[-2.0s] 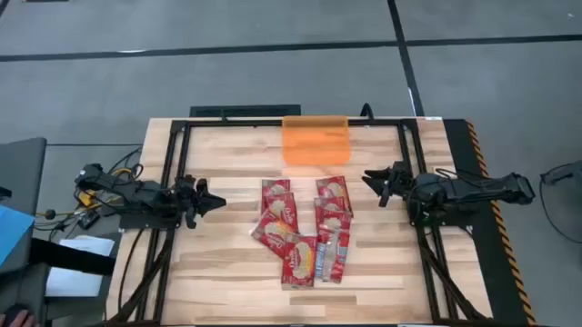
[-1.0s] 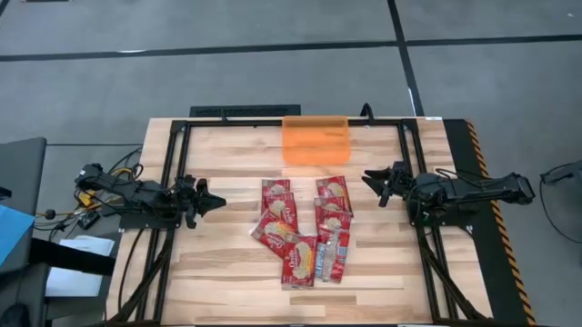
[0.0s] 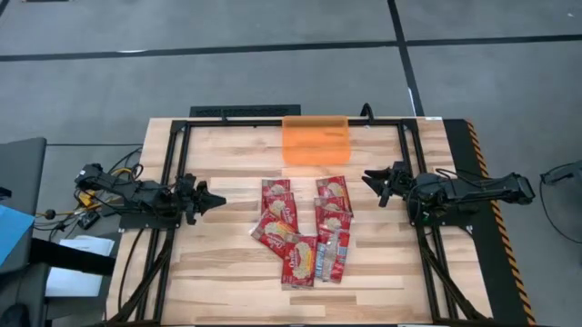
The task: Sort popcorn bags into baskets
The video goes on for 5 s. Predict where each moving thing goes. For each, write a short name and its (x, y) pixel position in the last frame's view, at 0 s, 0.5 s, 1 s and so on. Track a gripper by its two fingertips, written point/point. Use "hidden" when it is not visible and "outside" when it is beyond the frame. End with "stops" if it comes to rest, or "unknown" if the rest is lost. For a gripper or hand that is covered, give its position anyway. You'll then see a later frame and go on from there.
robot's left gripper: (226, 199)/(225, 201) (222, 179)/(222, 180) (209, 161)/(209, 160) (212, 164)/(211, 161) (214, 166)/(213, 163) (213, 165)/(212, 162) (213, 165)/(212, 162) (214, 166)/(213, 163) (216, 168)/(215, 166) (218, 172)/(218, 170) (219, 173)/(219, 172)
robot's right gripper: (362, 178)/(365, 172) (362, 177)/(365, 171) (362, 177)/(364, 175) (360, 187)/(361, 185) (360, 184)/(361, 182) (360, 181)/(361, 180) (367, 174)/(364, 173) (376, 199)/(380, 194) (368, 241)/(380, 234) (342, 263)/(354, 259) (325, 262)/(336, 256)

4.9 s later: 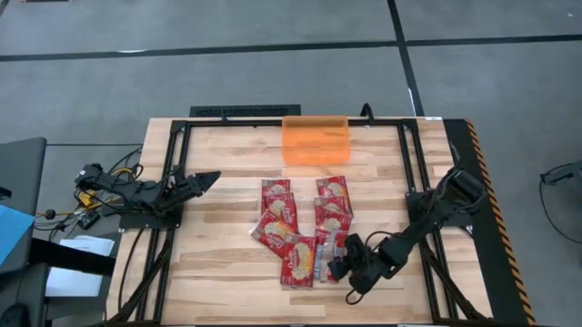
red and white popcorn bag: (330, 255) (327, 254) (325, 244) (329, 198) (327, 154) (312, 129) (302, 135) (301, 137) (301, 141) stops
robot's right gripper: (326, 263)/(337, 258) (328, 258)/(330, 257) (332, 256)/(332, 256) (341, 212)/(342, 212) (333, 149)/(334, 149) (316, 130)/(317, 129) (306, 139)/(307, 138) (302, 140)/(308, 136) (312, 138)/(318, 133) (342, 201)/(350, 196) (344, 223)/(355, 223)

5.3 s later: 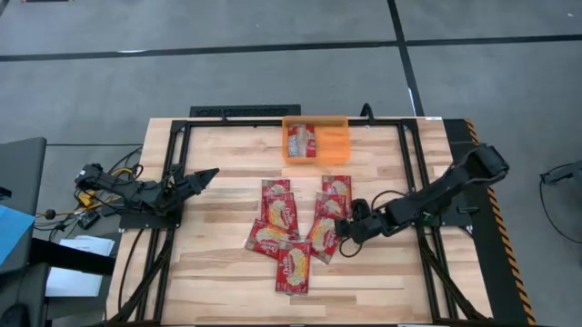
red popcorn bag: (326, 236) (322, 238) (326, 229) (335, 198) (340, 151) (337, 130) (332, 133) (331, 138) stops
robot's right gripper: (334, 229)/(345, 229) (334, 229)/(335, 229) (342, 226)/(342, 226) (345, 186)/(345, 186) (354, 140)/(354, 139) (345, 114)/(345, 114) (338, 124)/(339, 123) (338, 122)/(346, 119) (350, 151)/(358, 149) (348, 205)/(357, 206) (328, 226)/(337, 227)

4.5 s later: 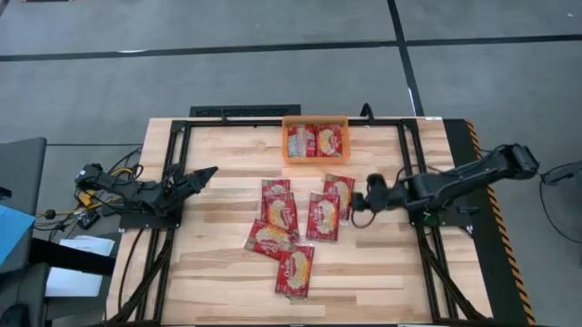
red popcorn bag: (323, 217) (321, 217) (319, 217) (318, 187) (314, 158) (306, 142) (302, 134) stops
robot's right gripper: (348, 205)/(357, 206) (328, 226)/(337, 227) (322, 226)/(327, 226) (319, 208)/(320, 208) (327, 149)/(328, 149) (315, 139)/(315, 139) (308, 141)/(310, 141) (307, 141)/(315, 139) (339, 148)/(347, 144) (359, 183)/(371, 183) (344, 186)/(355, 188)

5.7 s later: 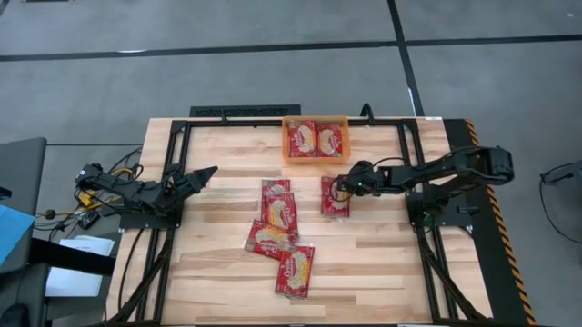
red popcorn bag: (336, 197) (332, 176) (333, 151) (336, 135) (333, 137) stops
red popcorn bag: (282, 215) (282, 215) (282, 215) (282, 215) (282, 215) (282, 215) (282, 215) (282, 215) (283, 212) (288, 196) (293, 180)
robot's left gripper: (214, 168)/(216, 167) (214, 167)/(216, 167) (214, 168)/(216, 167) (213, 166)/(215, 165) (213, 166)/(214, 165) (222, 178)/(222, 179) (231, 196)/(234, 198) (236, 200)/(239, 202) stops
robot's right gripper: (344, 190)/(345, 190) (336, 176)/(336, 176) (344, 128)/(344, 128) (339, 123)/(339, 123) (335, 125)/(338, 125) (342, 120)/(350, 120) (321, 191)/(330, 187) (295, 209)/(303, 205) (283, 215)/(290, 210) (288, 212)/(289, 212) (294, 194)/(294, 194)

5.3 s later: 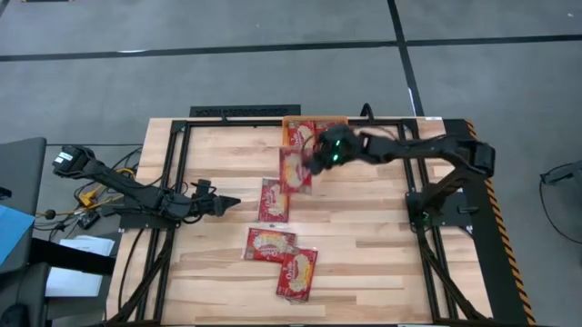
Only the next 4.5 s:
red popcorn bag: (296, 170) (311, 142) (316, 124) (307, 122) (304, 132) (302, 137) stops
robot's left gripper: (237, 198)/(241, 199) (236, 197)/(240, 198) (236, 194)/(240, 195) (236, 195)/(239, 195) (236, 195)/(239, 195) (235, 195)/(239, 194) (236, 195)/(240, 195) (236, 193)/(240, 192) (239, 191)/(244, 189) (250, 196)/(258, 195)
robot's right gripper: (302, 165)/(303, 165) (320, 131)/(320, 131) (327, 120)/(327, 120) (312, 115)/(313, 114) (309, 130)/(310, 130) (306, 131)/(309, 130) (314, 115)/(320, 114) (316, 162)/(323, 157) (295, 199)/(303, 197) (288, 203)/(297, 202)

